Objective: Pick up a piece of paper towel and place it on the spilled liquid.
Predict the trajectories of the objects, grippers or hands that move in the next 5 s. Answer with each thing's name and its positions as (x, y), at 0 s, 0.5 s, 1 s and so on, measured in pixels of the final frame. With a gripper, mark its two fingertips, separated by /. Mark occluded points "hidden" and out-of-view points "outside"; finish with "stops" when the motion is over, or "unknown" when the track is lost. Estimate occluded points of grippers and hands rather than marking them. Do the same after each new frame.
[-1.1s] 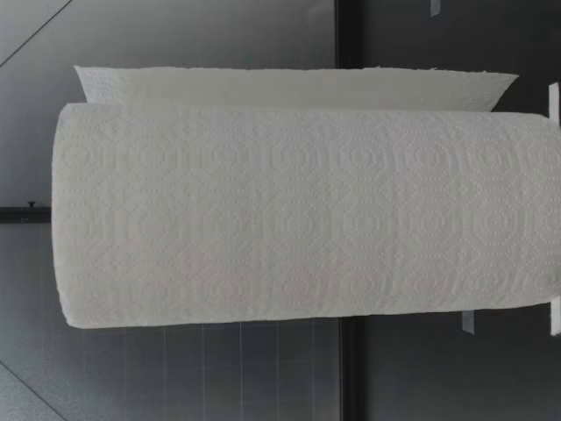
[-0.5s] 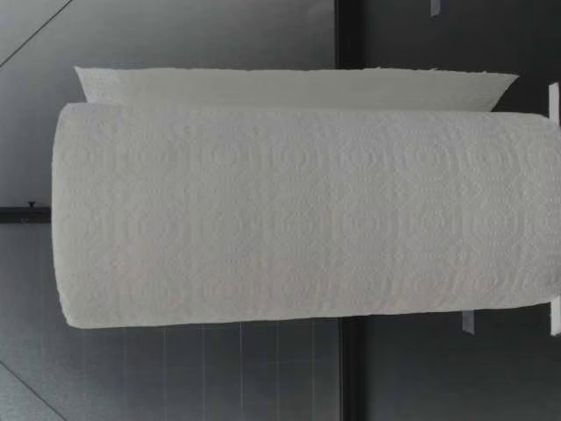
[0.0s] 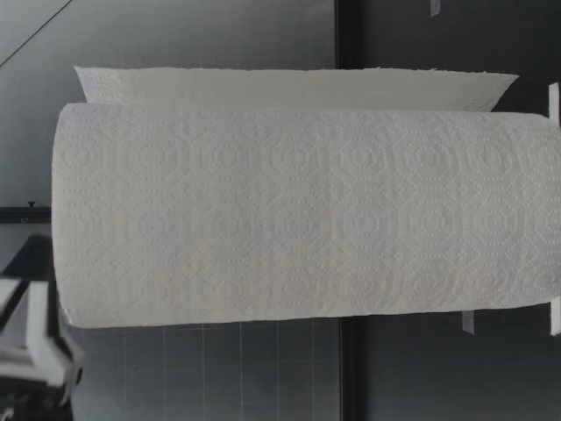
white paper towel sheet: (294, 102) (294, 102) (294, 102) (293, 99) (293, 95) (292, 91) (329, 68) (375, 39) (401, 15) (392, 4) (373, 11)
left gripper: (37, 235)/(53, 239) (67, 223)/(77, 230) (67, 223)/(77, 230) (66, 222)/(77, 229) (66, 221)/(77, 229) (66, 219)/(77, 228) (66, 220)/(78, 229) (66, 220)/(78, 230) (65, 219)/(77, 229) (53, 212)/(66, 221) (20, 223)/(27, 229)

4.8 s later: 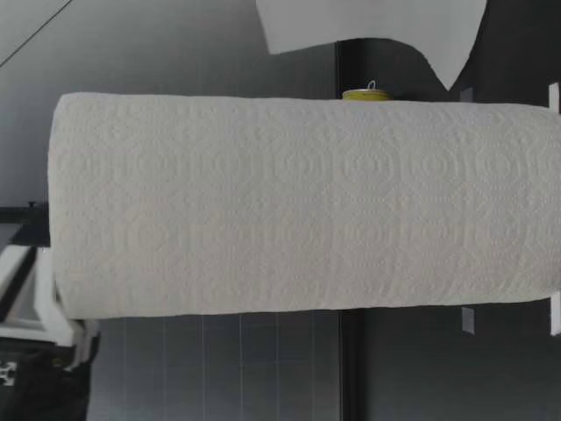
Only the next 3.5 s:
white paper towel sheet: (381, 4) (362, 22) (359, 39) (380, 37) (392, 35) stops
left gripper: (40, 205)/(54, 212) (0, 244)/(0, 248) (0, 255)/(0, 256) (0, 257)/(0, 258) (0, 274)/(0, 273) (0, 296)/(0, 294) outside outside

